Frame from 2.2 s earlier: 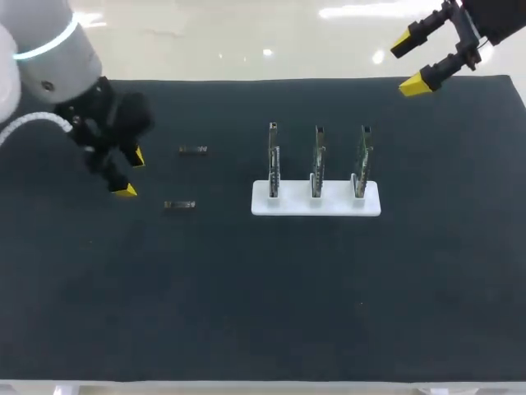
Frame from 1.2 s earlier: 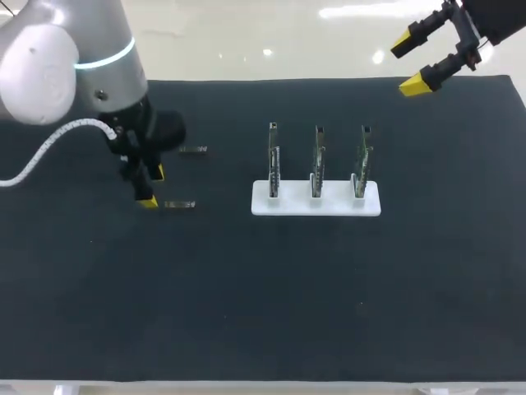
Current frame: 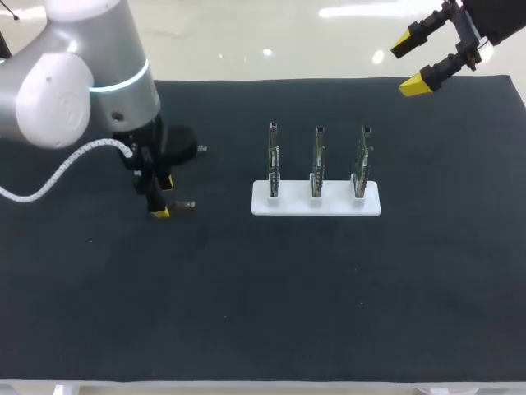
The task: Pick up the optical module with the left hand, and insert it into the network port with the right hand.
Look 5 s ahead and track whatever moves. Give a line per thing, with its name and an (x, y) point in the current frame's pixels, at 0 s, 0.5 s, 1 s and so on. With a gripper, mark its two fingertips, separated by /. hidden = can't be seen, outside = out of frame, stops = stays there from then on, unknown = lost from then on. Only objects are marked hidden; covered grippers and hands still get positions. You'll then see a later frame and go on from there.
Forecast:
small metal optical module: (179, 205) (179, 205) (179, 203) (159, 167) (138, 130) (97, 93) (95, 90) (119, 78) (167, 67) (203, 64) (232, 61)
robot's left gripper: (168, 185)/(163, 219) (169, 190)/(166, 220) (169, 198)/(167, 213) (159, 172)/(155, 187) (130, 129)/(124, 146) (98, 94)/(91, 113) (94, 96)/(87, 116) (121, 75)/(116, 95) (179, 73)/(175, 91) (223, 65)/(221, 83) (231, 64)/(229, 81)

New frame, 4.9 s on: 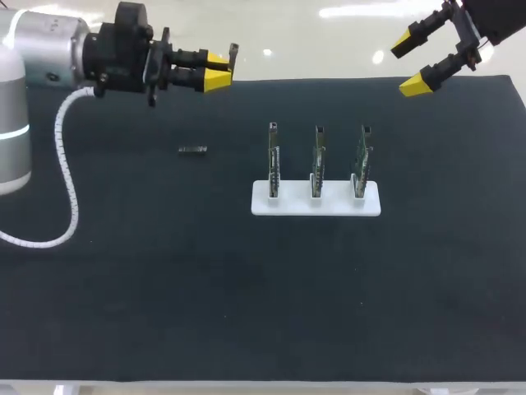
robot's left gripper: (231, 64)/(229, 81) (231, 64)/(229, 81) (231, 64)/(229, 81) (231, 64)/(229, 81) (231, 64)/(229, 81) (231, 64)/(229, 81) (231, 64)/(229, 81) (232, 64)/(229, 81) (232, 64)/(230, 81) (232, 57)/(229, 88) (230, 54)/(226, 94)
robot's right gripper: (403, 91)/(396, 55) (396, 90)/(388, 54) (331, 84)/(330, 48) (270, 73)/(281, 42) (238, 77)/(252, 43) (231, 66)/(240, 43) (228, 61)/(234, 45) (231, 56)/(233, 50) stops

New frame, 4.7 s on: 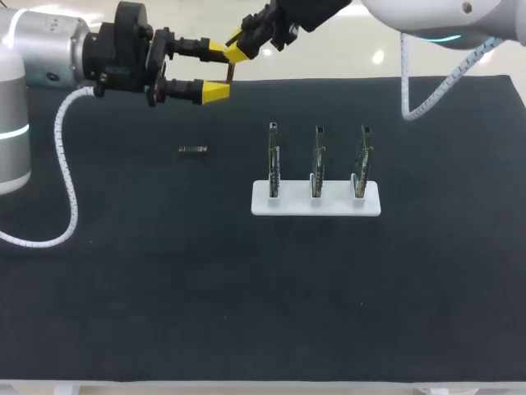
small metal optical module: (232, 63) (232, 63) (232, 63) (236, 64) (240, 66) (264, 77) (301, 93) (318, 102) (321, 106) (324, 106) (324, 110)
robot's left gripper: (233, 52)/(228, 93) (224, 57)/(219, 96) (190, 77)/(179, 114) (173, 79)/(159, 116) (173, 79)/(159, 115) (173, 79)/(159, 115) (173, 79)/(159, 115) (173, 79)/(159, 115) (175, 88)/(163, 123) (178, 96)/(165, 128) (178, 93)/(165, 124)
robot's right gripper: (231, 56)/(232, 50) (231, 56)/(232, 50) (231, 56)/(232, 50) (231, 56)/(232, 50) (232, 58)/(233, 51) (266, 69)/(267, 62) (306, 93)/(306, 86) (319, 102)/(318, 96) (321, 104)/(321, 98) (324, 104)/(324, 98) (324, 108)/(324, 103)

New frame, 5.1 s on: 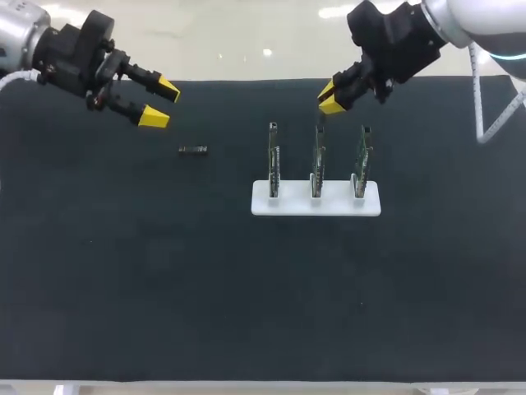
small metal optical module: (324, 111) (323, 113) (323, 113) (323, 115) (321, 118) (321, 134) stops
robot's right gripper: (324, 108)/(324, 103) (324, 109)/(323, 104) (323, 109)/(323, 104) (324, 111)/(324, 105) (323, 113)/(322, 108) (319, 112)/(319, 90) (320, 108)/(320, 107) (321, 119)/(321, 118) (320, 124)/(320, 123) stops

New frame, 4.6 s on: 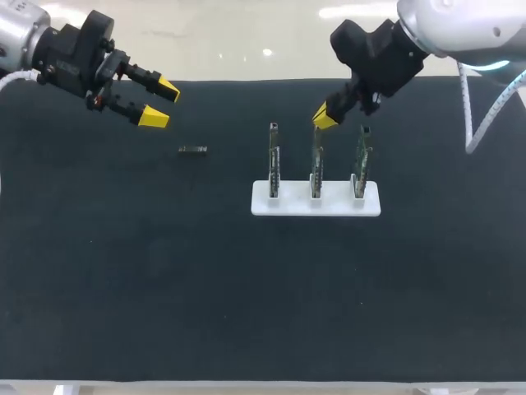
robot's left gripper: (178, 93)/(165, 124) (178, 93)/(165, 124) (178, 93)/(165, 124) (178, 93)/(165, 124) (178, 93)/(165, 124) (178, 93)/(165, 124) (175, 95)/(162, 127) (148, 101)/(134, 138) (152, 111)/(144, 148) (165, 117)/(161, 149) (179, 124)/(173, 154)
robot's right gripper: (320, 126)/(320, 125) (316, 125)/(316, 124) (320, 105)/(320, 104) (346, 79)/(346, 79) (394, 64)/(394, 63) (414, 67)/(413, 58) (416, 83)/(411, 46) stops

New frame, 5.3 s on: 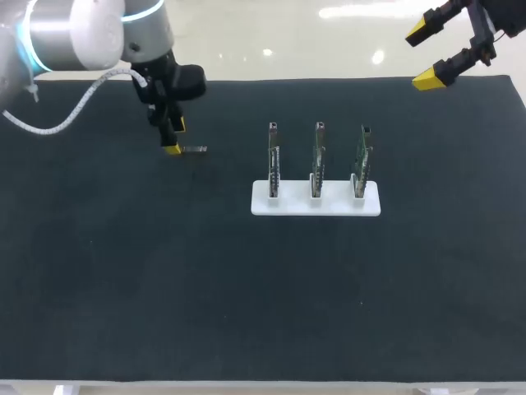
small metal optical module: (193, 150) (193, 150) (193, 150) (193, 150) (193, 150) (193, 150) (193, 150) (193, 149) (195, 139) (193, 100) (175, 44)
robot's left gripper: (180, 127)/(174, 155) (181, 129)/(173, 157) (182, 133)/(176, 161) (182, 136)/(178, 159) (178, 144)/(176, 152) (178, 134)/(174, 155) (182, 133)/(177, 161) (180, 144)/(177, 158) (183, 140)/(181, 152) (185, 100)/(181, 112) (171, 53)/(164, 64)

